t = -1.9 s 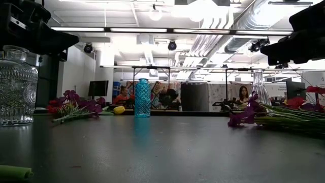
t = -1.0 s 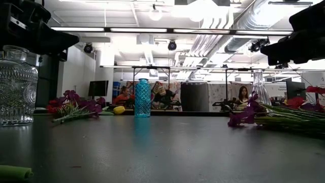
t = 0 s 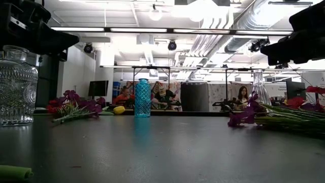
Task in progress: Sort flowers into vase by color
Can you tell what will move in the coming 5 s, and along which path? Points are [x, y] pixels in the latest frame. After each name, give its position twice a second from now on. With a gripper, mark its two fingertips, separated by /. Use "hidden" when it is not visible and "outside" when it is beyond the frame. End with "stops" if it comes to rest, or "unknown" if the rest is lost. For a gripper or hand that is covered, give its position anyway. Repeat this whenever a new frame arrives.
right gripper: [261, 50]/[262, 50] [261, 50]/[262, 50] [261, 50]/[262, 50] [261, 50]/[262, 50] [259, 50]/[261, 50] [271, 28]/[273, 28] [237, 17]/[239, 17] [277, 39]/[278, 38] [317, 62]/[317, 59] [316, 110]/[324, 108] [315, 130]/[324, 127]

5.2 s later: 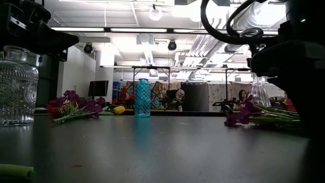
purple flower bunch: [273, 117] [270, 116] [262, 114] [253, 112] [232, 64] [226, 16] [242, 19] [250, 22] [248, 24] [252, 35] [252, 43]
clear tapered glass vase: [258, 100] [258, 100] [258, 100] [258, 100] [258, 100] [258, 100] [258, 100] [259, 100] [264, 99] [268, 99] [268, 99]
right gripper: [315, 135]/[324, 131] [278, 115]/[312, 114] [285, 120]/[309, 119] [293, 126]/[306, 125] [258, 80]/[263, 79] [224, 18]/[227, 17] [238, 17]/[241, 16] [248, 27]/[251, 27] [249, 33]/[252, 32] [248, 36]/[256, 35] [249, 35]/[261, 36]

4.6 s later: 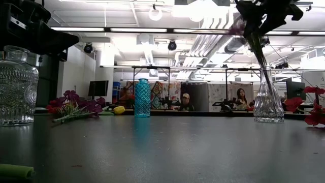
purple flower bunch: [253, 39] [251, 44] [251, 44] [251, 43] [250, 44] [247, 44] [243, 45] [240, 46] stops
clear tapered glass vase: [268, 99] [268, 99] [268, 99] [268, 99] [267, 99] [264, 99] [259, 100] [253, 100] stops
right gripper: [246, 37]/[258, 35] [249, 35]/[262, 36] [274, 56]/[284, 57] [292, 82]/[299, 82] [282, 97]/[284, 96] [268, 92]/[270, 92] [259, 85]/[262, 85] [250, 78]/[253, 78] [244, 44]/[246, 44] [213, 21]/[215, 23] [209, 43]/[211, 44]

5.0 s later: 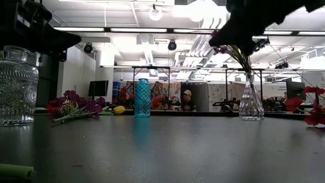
purple flower bunch: [79, 106] [79, 106] [79, 106] [79, 106] [79, 106] [80, 106] [92, 100] [109, 75] [129, 30] [145, 14] [159, 18]
clear embossed glass bottle vase: [15, 87] [15, 87] [15, 87] [15, 87] [15, 87] [15, 87] [10, 88] [5, 88] stops
left gripper: [81, 39]/[80, 39] [94, 43]/[92, 43] [74, 84]/[72, 84] [77, 93]/[67, 95] [79, 105]/[66, 107] [79, 116]/[65, 114] [80, 111]/[71, 108] [92, 85]/[89, 84] [120, 42]/[118, 41] [142, 19]/[140, 18] [159, 8]/[157, 7]
right gripper: [209, 43]/[211, 44] [204, 62]/[205, 63] [204, 74]/[206, 76] [204, 73]/[205, 75] [204, 74]/[205, 75] [204, 74]/[206, 76] [204, 75]/[206, 76] [200, 64]/[201, 64] [188, 37]/[188, 33] [180, 22]/[182, 18] [173, 14]/[179, 14]

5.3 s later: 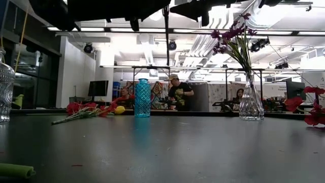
purple flower bunch: [167, 20] [155, 18] [158, 14] [168, 16] [178, 18] [184, 20] [199, 18] [231, 21] [252, 28] [249, 30] [246, 32]
left gripper: [170, 2]/[167, 1] [154, 0]/[152, 0] [154, 0]/[152, 0] [166, 0]/[163, 0] [177, 0]/[175, 0] [181, 4]/[182, 1] [164, 16]/[167, 8] [143, 16]/[142, 8] [132, 6]/[127, 0] [129, 3]/[127, 1] [129, 5]/[128, 4]
right gripper: [170, 10]/[177, 11] [174, 2]/[180, 3] [175, 0]/[182, 0] [177, 0]/[183, 0] [179, 0]/[184, 0] [181, 0]/[185, 0] [190, 2]/[193, 1] [217, 10]/[222, 10] [241, 21]/[248, 20] [240, 22]/[246, 21] [237, 23]/[243, 22]

